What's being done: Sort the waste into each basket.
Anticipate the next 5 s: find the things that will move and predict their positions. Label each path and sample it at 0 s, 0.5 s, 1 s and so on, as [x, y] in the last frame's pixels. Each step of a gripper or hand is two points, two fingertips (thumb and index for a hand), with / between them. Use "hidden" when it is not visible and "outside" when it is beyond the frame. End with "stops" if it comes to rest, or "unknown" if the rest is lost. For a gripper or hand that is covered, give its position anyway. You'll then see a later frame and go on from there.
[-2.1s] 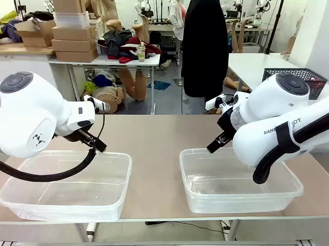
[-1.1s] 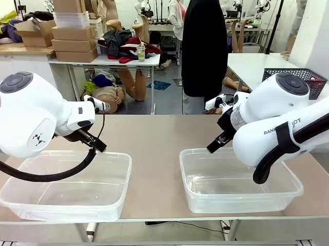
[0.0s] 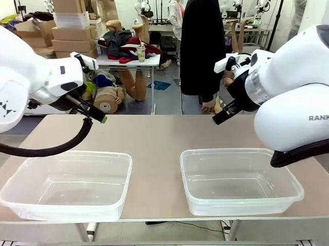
dark perforated basket: hidden [293, 85] [281, 100] [270, 115] [261, 127] stops
crushed dark Pepsi can: hidden hidden hidden hidden [262, 116] hidden hidden [261, 115] [265, 115] [262, 113] [253, 122]
crushed red can: hidden hidden hidden hidden [248, 126] hidden hidden [248, 124] [256, 124] [247, 125] [247, 126]
crushed red can: hidden hidden hidden hidden [254, 120] hidden hidden [252, 120] [254, 119] [254, 119] [259, 107]
hand on the left: [211, 107]/[203, 110] [173, 103]/[171, 108] [174, 105]/[172, 110] [175, 107]/[173, 112] [175, 109]/[174, 114] outside outside [249, 113]/[246, 122] [254, 114]/[250, 121] [256, 110]/[253, 114] [248, 105]/[245, 109]
hand on the right: outside outside outside outside [271, 103]/[283, 108] outside outside outside outside [260, 105]/[269, 114] [251, 106]/[268, 117]
robot's left gripper: [103, 118]/[83, 107] [104, 99]/[87, 103] [68, 87]/[67, 113] [73, 89]/[71, 115] [75, 104]/[64, 124] [32, 150]/[3, 154] [33, 151]/[4, 154] [16, 155]/outside [26, 172]/outside [30, 183]/[6, 184] [25, 184]/[10, 184]
robot's right gripper: [234, 106]/[215, 119] [226, 106]/[209, 107] [270, 86]/[270, 64] [271, 91]/[271, 68] [248, 100]/[242, 79] [163, 148]/[140, 141] [162, 147]/[140, 140] [149, 172]/[123, 168] [140, 176]/[111, 175] [140, 177]/[116, 176] [137, 179]/[120, 179]

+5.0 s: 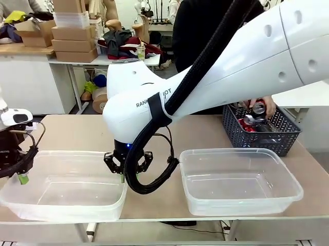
clear plastic bin: [68, 186] [66, 185] [68, 178] [83, 168] [103, 159] [126, 150] [173, 130] [175, 137] stops
crushed dark Pepsi can: [253, 122] hidden [247, 125] hidden hidden hidden [257, 114] [257, 108] [254, 103] hidden [179, 130]
crushed red can: [247, 126] [249, 126] [253, 122] [251, 122] [246, 125] [251, 127] [251, 126] [249, 125] hidden hidden hidden
clear plastic cup: [240, 108] hidden hidden hidden [250, 111] [259, 119] [266, 128] [263, 128] [254, 128] stops
small plastic bottle with blue cap: [261, 128] [261, 128] [261, 128] [261, 128] [261, 128] [261, 127] [260, 124] [259, 124] [258, 123] stops
hand on the left: [248, 105]/[245, 109] [258, 120]/[250, 130] [258, 116]/[254, 125] [253, 111]/[252, 120] [247, 106]/[244, 117] [256, 110]/[251, 123] [252, 118]/[250, 127] [253, 120]/[248, 130] outside [223, 93]/[217, 101] [192, 104]/[179, 109]
hand on the right: [251, 106]/[268, 117] [252, 105]/[260, 115] [251, 100]/[258, 110] [249, 101]/[255, 112] [251, 107]/[253, 118] [256, 104]/[259, 113] [259, 100]/[265, 107] [256, 104]/[265, 111] [255, 97]/[260, 108] [247, 96]/[249, 101] [242, 104]/[243, 112]
robot's left gripper: [25, 184]/[10, 184] [20, 184]/[18, 184] [19, 179]/[17, 179] [38, 166]/[36, 167] [47, 163]/[45, 164] [65, 151]/[63, 151] [117, 128]/[115, 128] [122, 128]/[121, 129] [121, 131]/[120, 132] stops
robot's right gripper: [137, 179]/[120, 179] [127, 181]/[125, 181] [131, 175]/[129, 175] [164, 145]/[162, 145] [171, 141]/[169, 141] [183, 132]/[181, 132] [225, 122]/[223, 121] [225, 133]/[223, 133] stops

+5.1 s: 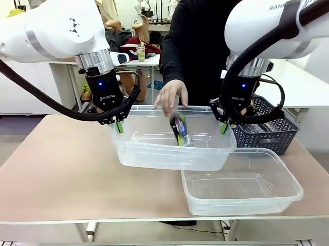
clear plastic bin: [174, 138] [174, 138] [174, 138] [174, 138] [174, 138] [174, 138] [174, 138] [174, 138] [171, 125] [167, 106] [167, 106]
crushed dark Pepsi can: [179, 130] [177, 136] [178, 136] [184, 137] [186, 138] [185, 138] [184, 138] [183, 138] [181, 127] [178, 110] [178, 110]
crushed red can: hidden hidden [179, 82] [159, 124] [154, 133] [154, 133] [153, 133] [153, 133] [153, 121] [152, 103] [152, 103]
crushed red can: hidden hidden hidden hidden [178, 86] [174, 100] [169, 123] [165, 137] [163, 125] [161, 107] [161, 107]
hand on the left: [186, 106]/[171, 110] [199, 79]/[199, 87] [184, 77]/[181, 89] [202, 81]/[198, 97] [194, 76]/[189, 90] [177, 83]/[168, 93] [175, 88]/[166, 95] [163, 86]/[160, 95] [143, 78]/[146, 95] [136, 79]/[134, 99] [137, 80]/[133, 100]
hand on the right: [242, 106]/[242, 114] [249, 101]/[252, 107] outside outside outside outside outside outside [214, 77]/[200, 96] [207, 80]/[193, 102] [207, 81]/[191, 102]
robot's left gripper: [121, 131]/[120, 132] [121, 131]/[120, 132] [121, 131]/[120, 132] [121, 131]/[120, 132] [121, 131]/[120, 132] [121, 131]/[120, 132] [121, 131]/[120, 132] [121, 131]/[120, 132] [122, 123]/[120, 123] [124, 101]/[123, 101] [125, 102]/[123, 102]
robot's right gripper: [225, 133]/[223, 133] [225, 133]/[223, 133] [225, 133]/[223, 133] [225, 133]/[223, 133] [225, 133]/[223, 133] [225, 133]/[223, 133] [225, 133]/[223, 133] [225, 133]/[223, 133] [221, 123]/[220, 123] [210, 101]/[209, 101] [211, 102]/[209, 102]

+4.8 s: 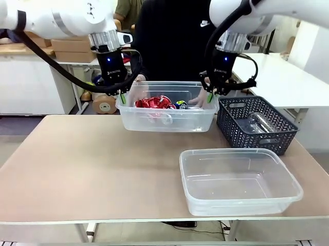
clear plastic bin: [167, 106] [168, 106] [168, 105] [171, 104] [172, 104] [173, 104] [173, 104] [161, 104] [141, 104] [120, 105] [93, 113]
crushed dark Pepsi can: [177, 110] [178, 110] [182, 112] [184, 111] [184, 111] [184, 111] [185, 111] hidden hidden hidden hidden
crushed red can: [152, 103] [152, 102] [152, 102] [155, 102] [157, 102] [157, 102] [158, 102] [147, 101] [129, 101] [110, 101] [96, 107]
crushed red can: [160, 108] [161, 107] [158, 116] [161, 115] [163, 114] [163, 114] [164, 114] hidden hidden hidden hidden
hand on the left: [137, 80]/[133, 100] [138, 79]/[134, 99] [138, 79]/[134, 99] [142, 80]/[137, 98] [144, 80]/[139, 98] [145, 80]/[140, 98] [147, 80]/[141, 98] outside outside outside outside
robot's left gripper: [125, 103]/[123, 103] [124, 101]/[123, 102] [128, 100]/[120, 102] [133, 100]/[118, 103] [134, 91]/[110, 96] [134, 94]/[110, 99] [135, 93]/[110, 98] [152, 128]/[123, 128] [196, 153]/[168, 157] [190, 155]/[162, 157] [195, 174]/[167, 173]
robot's right gripper: [211, 102]/[210, 102] [211, 102]/[209, 102] [213, 102]/[208, 101] [225, 95]/[204, 90] [226, 96]/[204, 90] [228, 100]/[205, 94] [228, 98]/[205, 92] [283, 121]/[255, 120] [326, 148]/[297, 150] [323, 151]/[295, 154] [308, 172]/[282, 173]

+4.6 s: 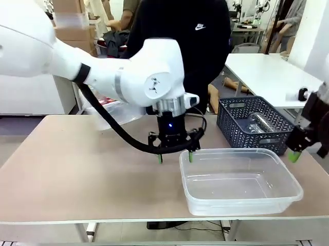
clear plastic bin: [116, 105] [87, 115] [58, 125] stops
clear plastic bin: [239, 181] [239, 181] [239, 181] [238, 181] [237, 181] [228, 170] [204, 142] [176, 126] [172, 124] [173, 125] [175, 126]
crushed red can: [106, 100] [93, 109] [80, 117] stops
small plastic bottle with blue cap: [256, 122] [256, 122] [256, 122] [256, 122] [257, 120] [258, 118] [259, 119] [256, 118] [252, 118] [248, 118] [244, 117]
large clear plastic bottle: [265, 125] [265, 125] [265, 125] [265, 125] [265, 125] [265, 125] [265, 125] [266, 124] [263, 123] [260, 122] [256, 122]
hand on the left: outside outside [109, 97]/[115, 110] outside [235, 95]/[236, 104] [264, 118]/[262, 131] outside [254, 119]/[258, 130] [243, 106]/[245, 120] [230, 90]/[230, 107] [218, 78]/[217, 99]
hand on the right: outside outside [209, 95]/[208, 101] [225, 98]/[234, 102] [248, 110]/[269, 114] [250, 104]/[272, 111] outside [254, 106]/[267, 119] [248, 109]/[260, 119] [241, 112]/[252, 119] [236, 113]/[244, 117]
robot's left gripper: [192, 160]/[164, 161] [195, 176]/[166, 174] [189, 178]/[167, 176] [179, 178]/[177, 178] [184, 177]/[182, 177] [181, 171]/[179, 171] [151, 136]/[149, 137] [125, 118]/[123, 118] stops
robot's right gripper: [321, 157]/[293, 159] [305, 174]/[279, 175] [288, 175]/[280, 175] [283, 175]/[282, 175] [282, 177]/[280, 177] [284, 176]/[283, 176] [262, 140]/[261, 140] [226, 121]/[225, 121] [222, 119]/[220, 119] [222, 119]/[220, 119] [223, 123]/[221, 123]

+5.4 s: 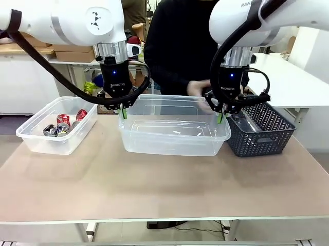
clear plastic cup: hidden [187, 64] [152, 115] [160, 128] [166, 129] stops
small plastic bottle with blue cap: [239, 114] [240, 104] hidden [196, 77] [167, 107] [168, 116] stops
large clear plastic bottle: [249, 121] [238, 122] [238, 122] [238, 122] [231, 114] [197, 76] [178, 93] [177, 102] [181, 109] [184, 117] [184, 116]
hand on the left: [214, 83]/[213, 106] [197, 60]/[189, 72] [166, 92]/[156, 100] [196, 71]/[196, 82] [176, 97]/[168, 106] [201, 64]/[195, 84] [182, 81]/[173, 90] [171, 83]/[164, 92] [163, 82]/[159, 93] [155, 81]/[155, 94] [140, 78]/[143, 93]
hand on the right: [236, 101]/[242, 108] [239, 94]/[245, 98] [236, 87]/[244, 95] outside [232, 105]/[238, 119] [201, 63]/[204, 86] [206, 67]/[208, 87] outside outside outside [208, 79]/[197, 104]
robot's right gripper: [221, 123]/[220, 123] [221, 123]/[219, 123] [221, 123]/[219, 123] [221, 123]/[219, 123] [221, 123]/[219, 123] [221, 123]/[219, 123] [221, 123]/[219, 123] [221, 123]/[219, 123] [221, 123]/[219, 123] [221, 123]/[219, 123] [217, 115]/[216, 115]

